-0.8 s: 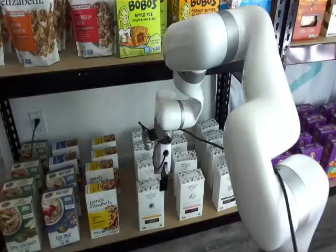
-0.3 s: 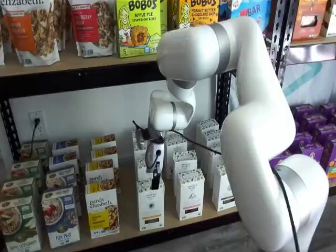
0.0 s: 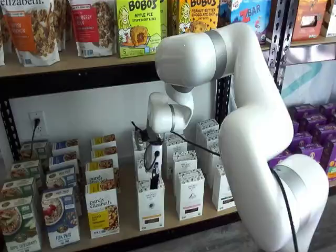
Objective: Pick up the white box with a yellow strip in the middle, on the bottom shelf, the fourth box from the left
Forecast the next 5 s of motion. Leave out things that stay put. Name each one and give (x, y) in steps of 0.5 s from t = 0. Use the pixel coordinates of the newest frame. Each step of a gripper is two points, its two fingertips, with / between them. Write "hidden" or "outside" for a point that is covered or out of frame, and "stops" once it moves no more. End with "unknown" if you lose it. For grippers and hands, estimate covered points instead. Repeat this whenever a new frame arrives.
gripper: (154, 186)/(149, 171) (155, 186)/(151, 171) (156, 186)/(152, 172) (155, 189)/(151, 175) (155, 193)/(150, 179) (154, 196)/(150, 182) (153, 197)/(150, 184) (153, 198)/(150, 186) (152, 198)/(150, 188) (152, 198)/(150, 189) (153, 201)/(150, 192)

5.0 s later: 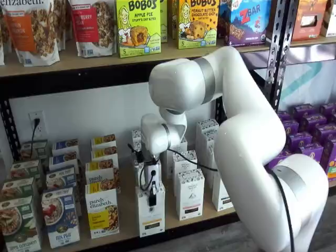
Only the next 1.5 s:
white box with yellow strip: (151, 210) (153, 214) (157, 217) (162, 219)
gripper: (153, 201)/(150, 192) (155, 205)/(152, 196) (159, 209)/(156, 199) (164, 209)/(161, 199)

